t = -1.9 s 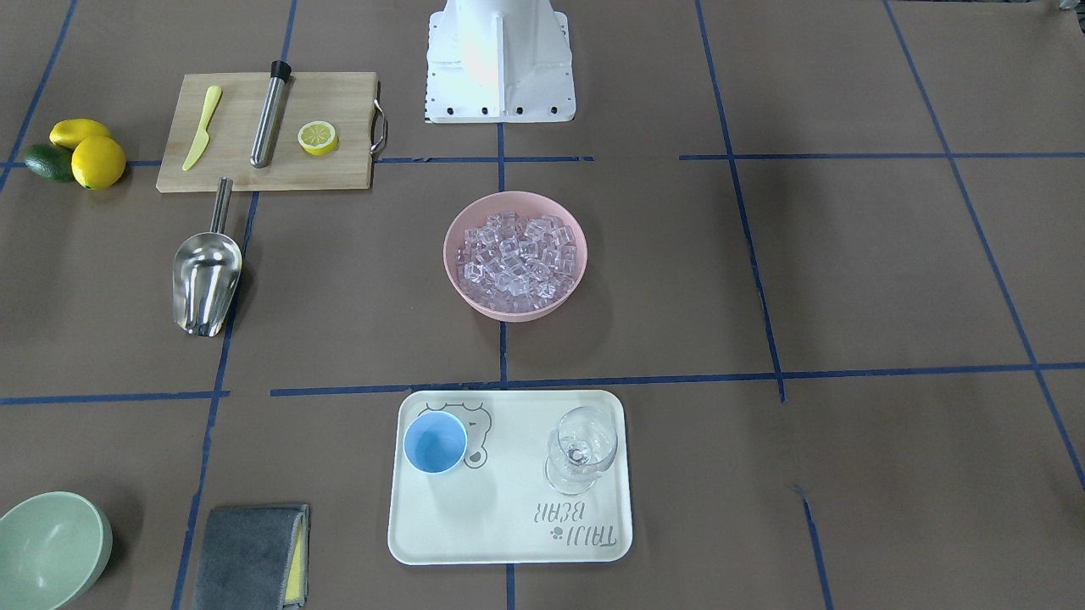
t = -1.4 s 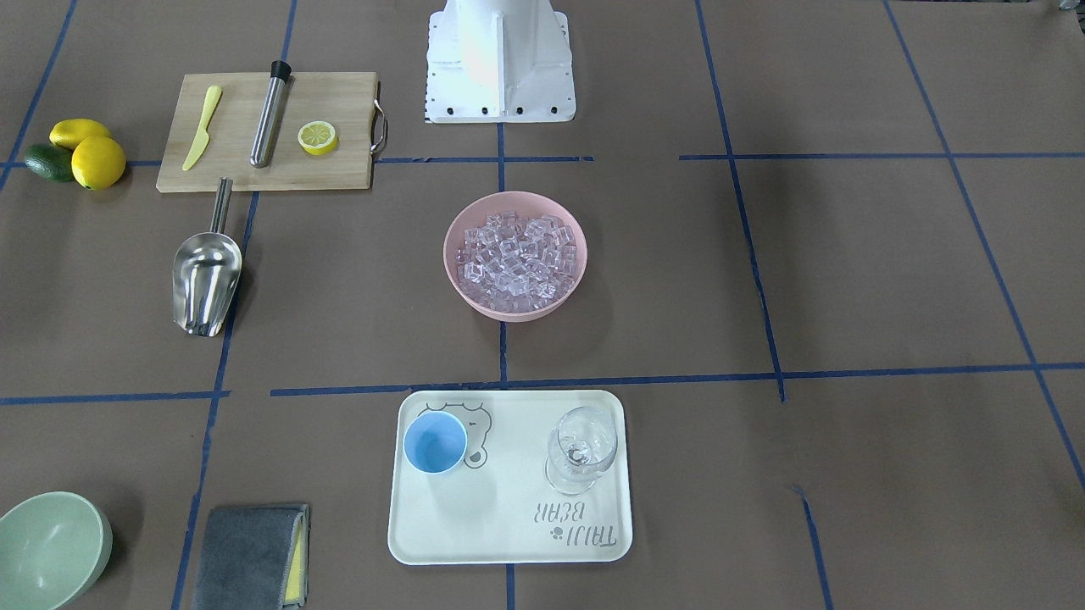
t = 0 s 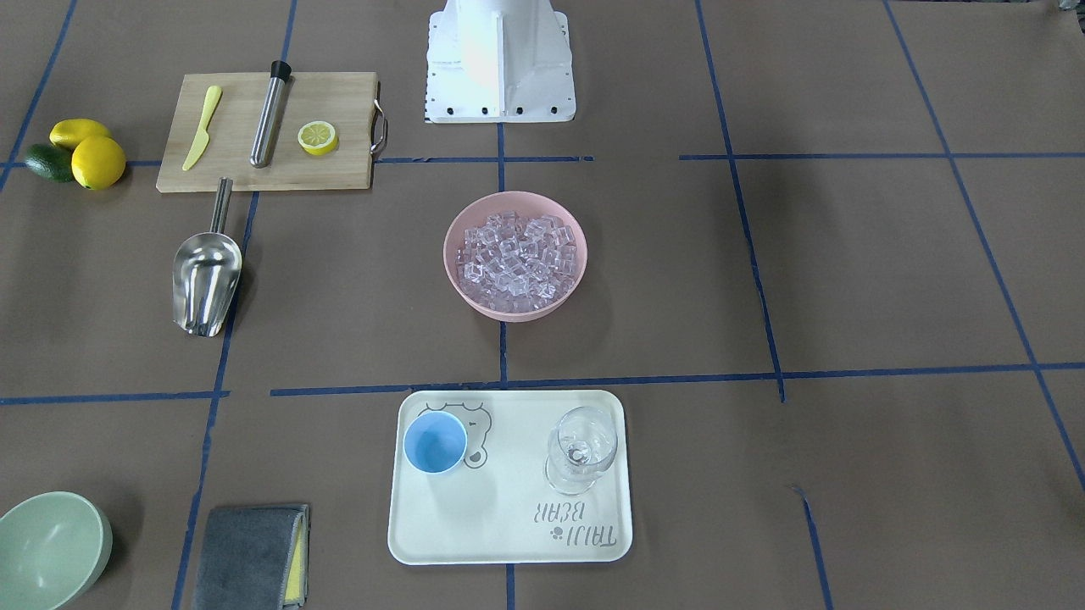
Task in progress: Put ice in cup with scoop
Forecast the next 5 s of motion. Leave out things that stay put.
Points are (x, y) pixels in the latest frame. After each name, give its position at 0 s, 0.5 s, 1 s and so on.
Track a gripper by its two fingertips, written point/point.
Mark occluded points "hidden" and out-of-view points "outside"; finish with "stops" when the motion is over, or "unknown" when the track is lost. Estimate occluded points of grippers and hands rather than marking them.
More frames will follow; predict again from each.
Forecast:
robot's left gripper: outside outside outside (1042, 303)/(977, 256) (871, 302)/(830, 247) (730, 301)/(706, 247) (642, 305)/(629, 253) (605, 311)/(594, 261) (589, 311)/(579, 262) stops
robot's right gripper: outside outside outside outside outside outside outside (4, 234)/outside (49, 225)/outside (145, 235)/(77, 244) (220, 207)/(158, 211)

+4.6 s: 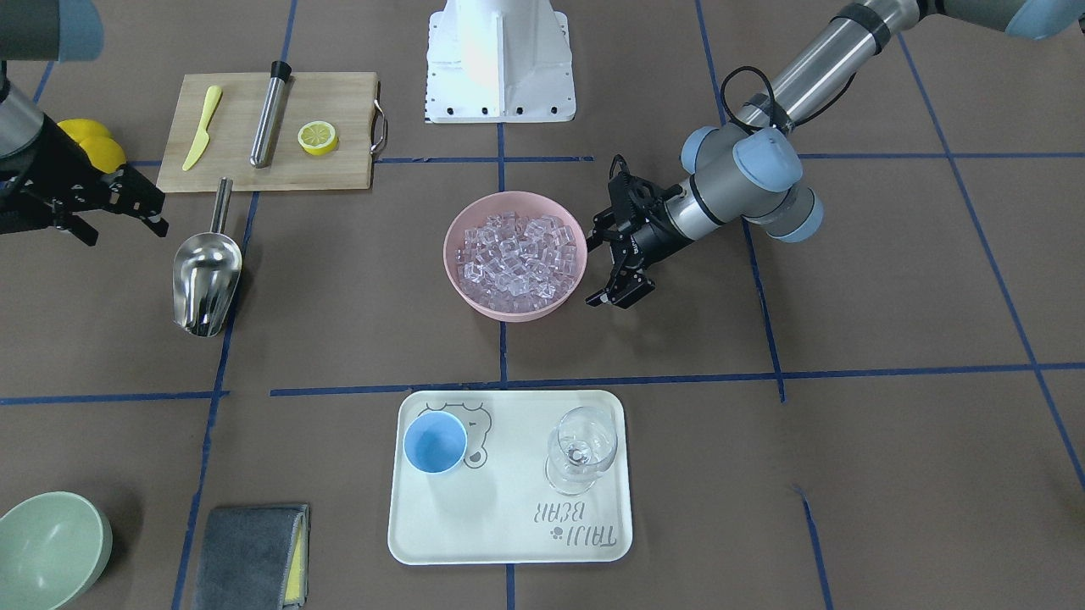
metal scoop: (207, 273) (207, 273) (207, 273) (209, 273) (212, 274) (215, 274) (235, 270) (274, 260) (324, 245) (364, 226) (396, 204)
robot's right gripper: (161, 233)/(94, 241) (226, 205)/(165, 207) (245, 196)/(189, 194) (247, 198)/(200, 196) (249, 201)/(211, 199) (239, 201)/(225, 201) (235, 201)/(221, 206) (238, 196)/(225, 204) (273, 183)/(260, 191) (326, 152)/(314, 160) (347, 133)/(335, 141)

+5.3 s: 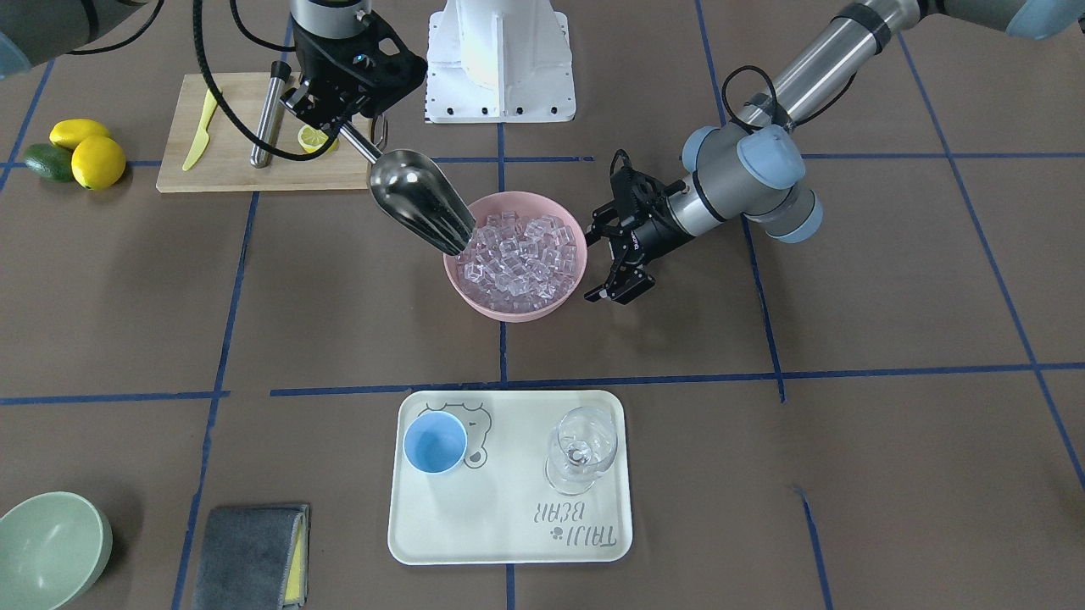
metal scoop: (414, 193) (434, 193) (449, 194) (452, 198) (464, 207) (475, 216) (487, 225) (499, 235) stops
robot's right gripper: (343, 125)/(331, 134) (360, 120)/(349, 129) (381, 113)/(371, 123) (384, 121)/(375, 131) (388, 125)/(380, 136) (401, 143)/(393, 153) (416, 164)/(408, 174) (422, 184)/(415, 195) (426, 201)/(420, 211) (412, 207)/(406, 217) (420, 215)/(413, 225)

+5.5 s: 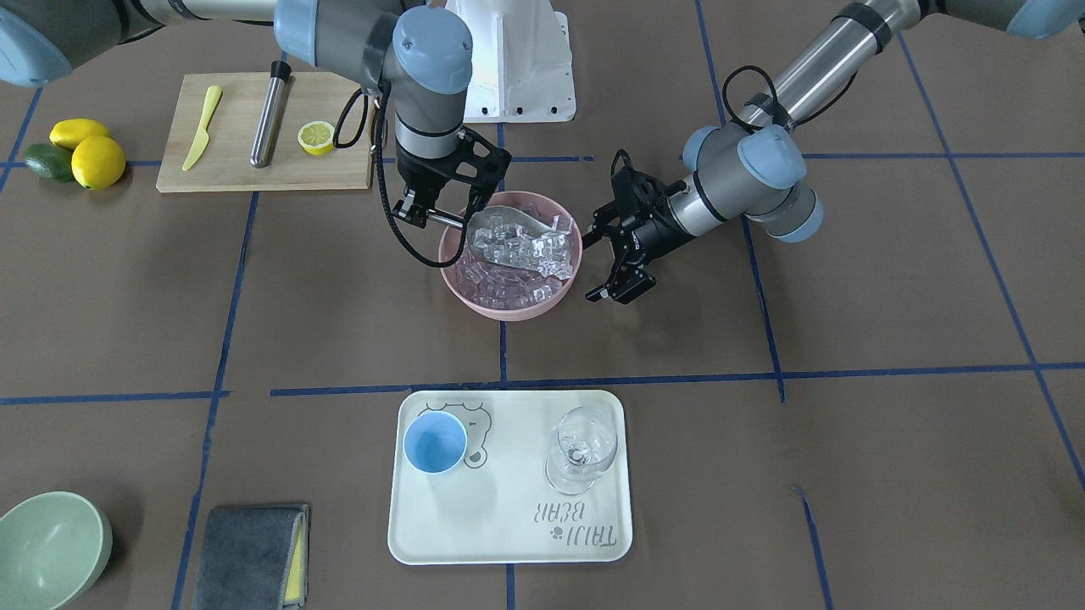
metal scoop: (510, 239) (496, 243) (481, 246) (459, 257) (415, 290) (409, 339) (396, 354) (379, 356) (365, 356) stops
clear ice cubes: (526, 247) (508, 252) (491, 257) (468, 269) (422, 302) (413, 351) (404, 370) (394, 377) (397, 394) (437, 441) (442, 447)
robot's right gripper: (425, 213)/(419, 223) (430, 201)/(424, 212) (425, 191)/(416, 201) (405, 186)/(392, 194) (378, 198)/(362, 205) (373, 243)/(358, 249) (358, 267)/(343, 274) (316, 260)/(300, 268) (284, 246)/(269, 256) (276, 244)/(261, 255) (276, 245)/(260, 255)

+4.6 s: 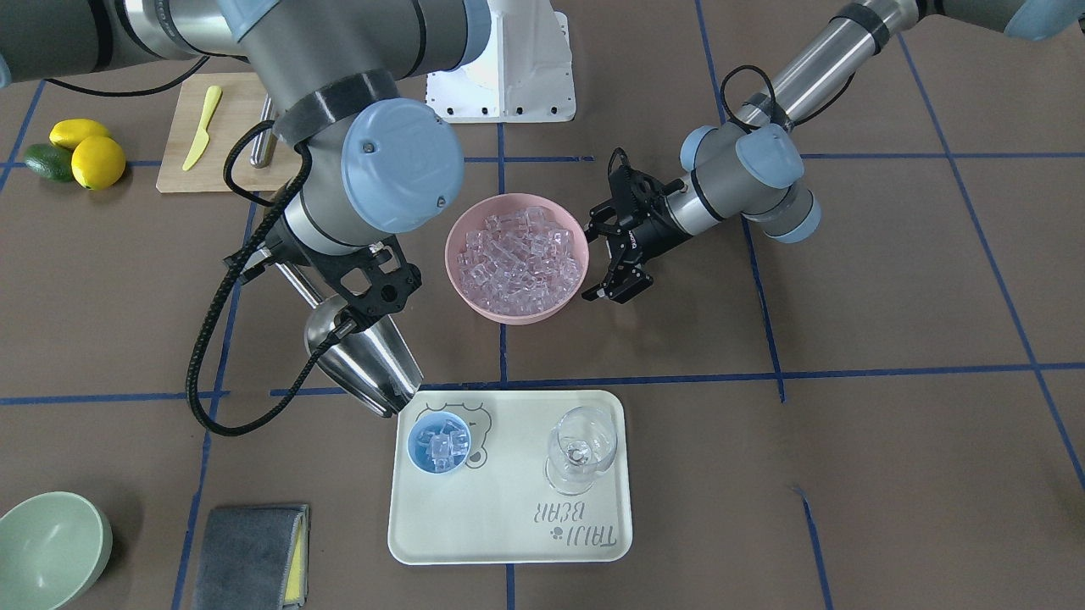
metal scoop: (359, 351) (362, 352) (365, 354) (368, 356) (368, 357) (365, 356) (356, 351) (347, 354) (292, 348) (195, 334) (101, 320)
robot's right gripper: (276, 244)/(261, 255) (276, 245)/(260, 255) (274, 248)/(259, 258) (266, 262)/(253, 276) (265, 263)/(251, 277) (264, 257)/(250, 271) (255, 250)/(240, 263) (245, 252)/(229, 265) (223, 257)/(206, 270) (134, 266)/(114, 277) (79, 204)/(58, 210)

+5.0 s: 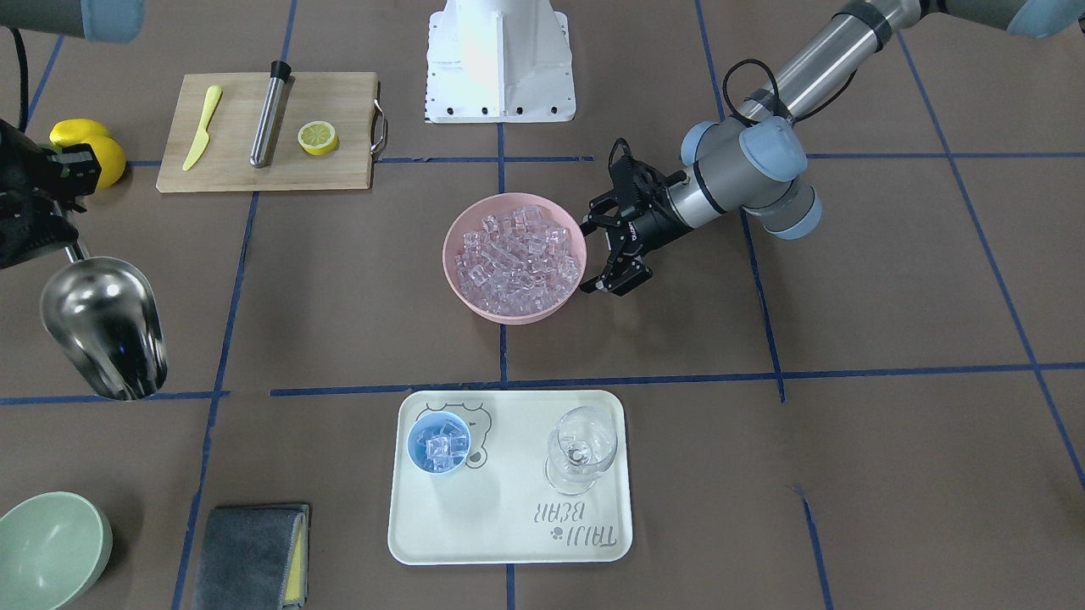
metal scoop: (102, 320) (86, 311) (71, 302) (110, 292) (165, 283) (180, 285) (189, 290) stops
robot's right gripper: (80, 206)/(59, 213) (64, 192)/(45, 196) (91, 205)/(74, 207) (145, 204)/(130, 204) (194, 200)/(180, 200) (219, 214)/(206, 214) (231, 217)/(216, 217) (251, 216)/(197, 216) (217, 232)/(156, 233) (105, 249)/(29, 259) outside

